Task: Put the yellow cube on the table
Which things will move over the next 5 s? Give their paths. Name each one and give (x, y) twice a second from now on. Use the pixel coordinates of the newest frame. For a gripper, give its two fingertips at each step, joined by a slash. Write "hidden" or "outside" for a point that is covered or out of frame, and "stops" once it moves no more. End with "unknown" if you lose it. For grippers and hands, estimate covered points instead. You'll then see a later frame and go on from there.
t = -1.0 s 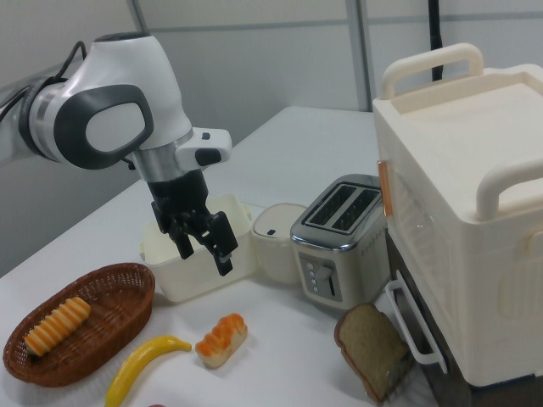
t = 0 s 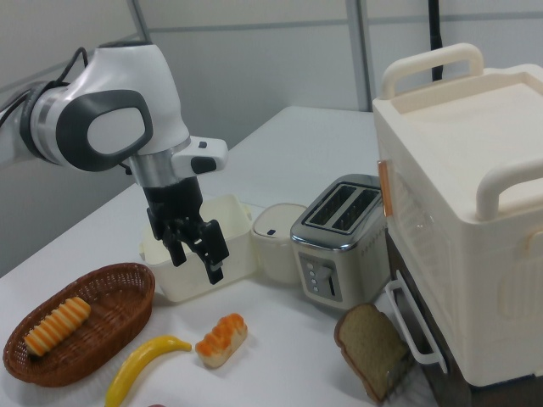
gripper: (217, 281)/(183, 265) (196, 306)/(162, 292) (195, 323)/(160, 311) (217, 332)/(186, 318) (227, 338)/(197, 324) (287, 351)/(255, 333) outside/(315, 391) outside outside outside outside

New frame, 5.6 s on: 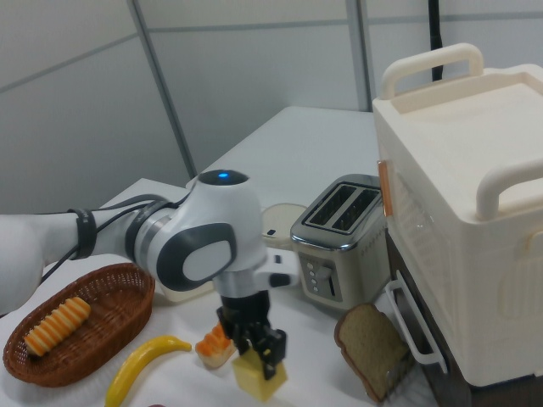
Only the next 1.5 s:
gripper: (273, 377)/(251, 363) (273, 368)/(244, 349) (253, 320)/(223, 303) (239, 289)/(209, 269)

